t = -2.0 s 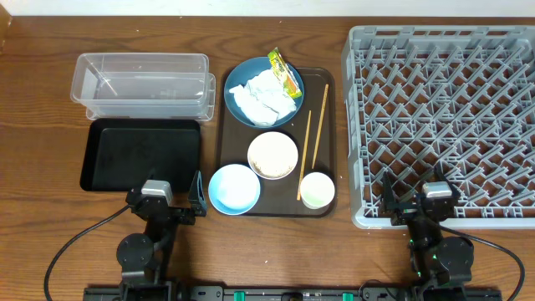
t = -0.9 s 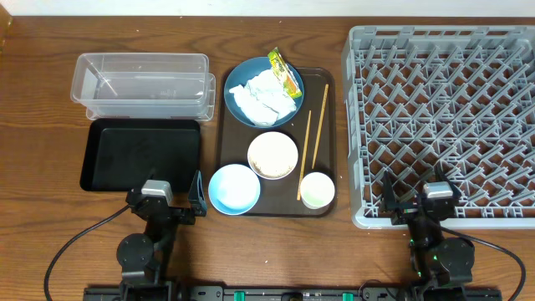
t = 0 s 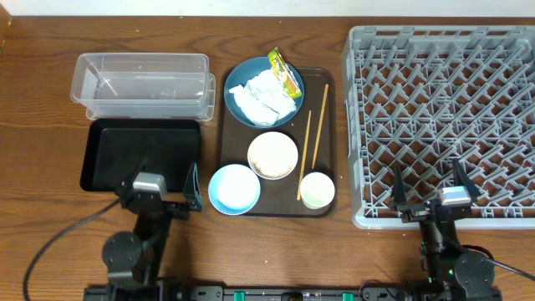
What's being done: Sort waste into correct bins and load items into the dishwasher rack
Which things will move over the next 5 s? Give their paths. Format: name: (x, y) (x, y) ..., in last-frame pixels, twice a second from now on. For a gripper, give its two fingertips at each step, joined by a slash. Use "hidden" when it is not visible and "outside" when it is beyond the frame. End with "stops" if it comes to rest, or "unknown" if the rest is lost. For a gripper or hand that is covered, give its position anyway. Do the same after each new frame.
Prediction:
crumpled white napkin: (263, 98) (263, 98) (263, 98) (263, 98) (263, 98) (265, 98) (255, 93) (208, 81) (179, 83) (173, 88) (171, 86)
yellow-green snack wrapper: (284, 73) (284, 73) (284, 73) (284, 73) (284, 73) (283, 74) (276, 78) (266, 92) (261, 99) stops
robot's left gripper: (145, 157)/(192, 162) (166, 106)/(211, 117) (219, 67)/(258, 80) (243, 83)/(276, 93) (241, 87)/(272, 99) (252, 92)/(260, 96) (250, 88)/(251, 88) (206, 53)/(207, 53) (136, 67)/(149, 62) (159, 53)/(187, 50) (240, 73)/(270, 85)
robot's right gripper: (397, 165)/(450, 159) (392, 146)/(445, 134) (376, 129)/(422, 115) (358, 135)/(397, 121) stops

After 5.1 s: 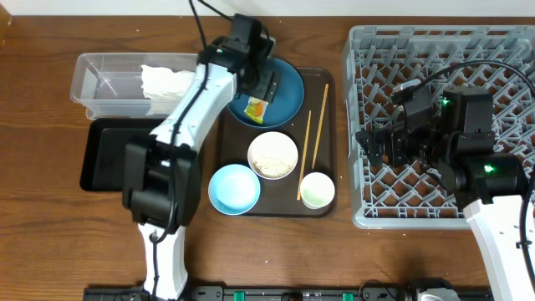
yellow-green snack wrapper: (261, 99) (259, 98) (257, 98) (250, 95) (174, 69) (172, 89) (171, 87) stops
robot's left gripper: (241, 76)/(271, 88) (242, 87)/(272, 99) (250, 92)/(263, 98) (249, 89)/(250, 89) (166, 52)/(167, 52) (146, 73)/(173, 68) (153, 74)/(184, 68) (231, 114)/(262, 120) (267, 160)/(297, 168) (289, 184)/(311, 190) (300, 190)/(307, 192)

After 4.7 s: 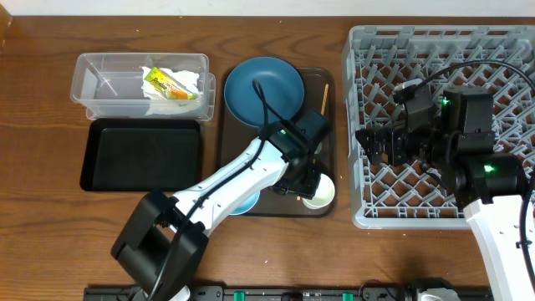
pale green cup: (317, 190) (313, 179) (303, 157) (290, 128) (300, 132) (304, 130) (346, 128) (365, 141) (375, 158) (385, 175) (381, 176)
robot's left gripper: (295, 187)/(310, 192) (303, 191)/(304, 191) (285, 156)/(286, 156) (270, 127)/(270, 127) (285, 134)/(286, 134) (287, 136)/(289, 135) (272, 136)/(280, 136) (258, 136)/(268, 136) (253, 137)/(263, 137) stops
robot's right gripper: (357, 133)/(396, 121) (357, 133)/(396, 121) (350, 130)/(386, 118) (324, 140)/(337, 106) (306, 154)/(309, 120) (306, 143)/(307, 127) (355, 123)/(364, 121) (401, 149)/(423, 152) (389, 163)/(411, 165) (373, 165)/(413, 168) (365, 128)/(407, 130)

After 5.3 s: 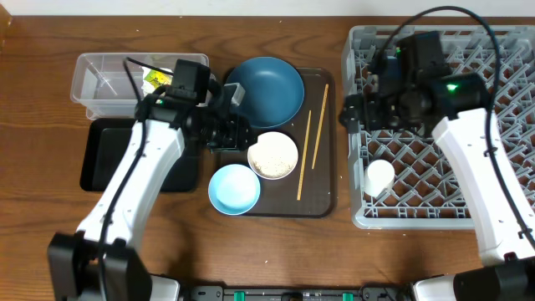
pale pink bowl: (273, 155) (273, 155) (273, 155) (273, 155) (273, 155) (273, 155) (274, 153) (252, 149) (209, 141) (171, 141) (147, 146)
leftover rice: (272, 163) (272, 163) (272, 163) (272, 163) (272, 163) (272, 163) hidden hidden hidden (169, 148) (144, 163)
robot's left gripper: (240, 138)/(255, 139) (223, 136)/(239, 137) (227, 134)/(244, 136) (276, 141)/(292, 148) (300, 156)/(314, 164) (291, 154)/(306, 159) (297, 159)/(299, 160) (296, 162)/(297, 162) (254, 133)/(254, 133) (180, 130)/(181, 129) (149, 136)/(149, 135)
robot's right gripper: (340, 118)/(381, 115) (308, 103)/(348, 97) (306, 97)/(344, 93) (397, 71)/(439, 81) (399, 87)/(442, 98) (399, 92)/(443, 102) stops

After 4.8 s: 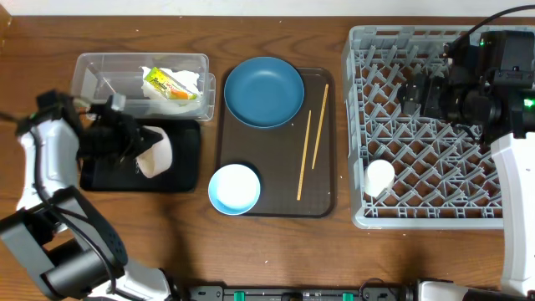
pale pink bowl: (153, 151) (135, 135) (133, 131) (134, 130) (140, 130) (148, 126) (239, 121) (276, 149) (274, 152) stops
leftover rice: (149, 161) (134, 168) stops
robot's left gripper: (159, 138)/(160, 138) (130, 125)/(130, 125) (125, 119)/(125, 119) (124, 117)/(123, 117) (124, 118)/(124, 117) (145, 112)/(144, 111) (258, 121)/(259, 121) (297, 163)/(297, 163) (288, 161)/(295, 167) (237, 119)/(250, 121) (189, 126)/(208, 122)
robot's right gripper: (399, 92)/(444, 100) (399, 92)/(444, 100) (399, 92)/(444, 100) (399, 93)/(444, 100) (399, 93)/(444, 100) (399, 93)/(444, 99) (399, 93)/(444, 100) (399, 95)/(444, 102) (399, 95)/(443, 102) (340, 80)/(375, 79) (281, 132)/(302, 131)

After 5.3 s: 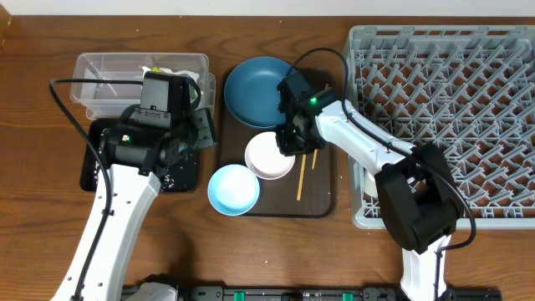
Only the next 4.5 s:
pale pink bowl: (270, 156) (276, 153) (392, 59) (429, 33) (422, 42) (426, 42) (419, 43) (407, 54) (395, 72) hidden
robot's right gripper: (285, 151)/(292, 150) (301, 148)/(301, 148) (441, 64)/(441, 64) (458, 33)/(458, 33) (440, 52)/(440, 52) (447, 40)/(447, 40) (440, 48)/(440, 48) (408, 57)/(423, 54) (390, 57)/(423, 50) (334, 75)/(377, 66)

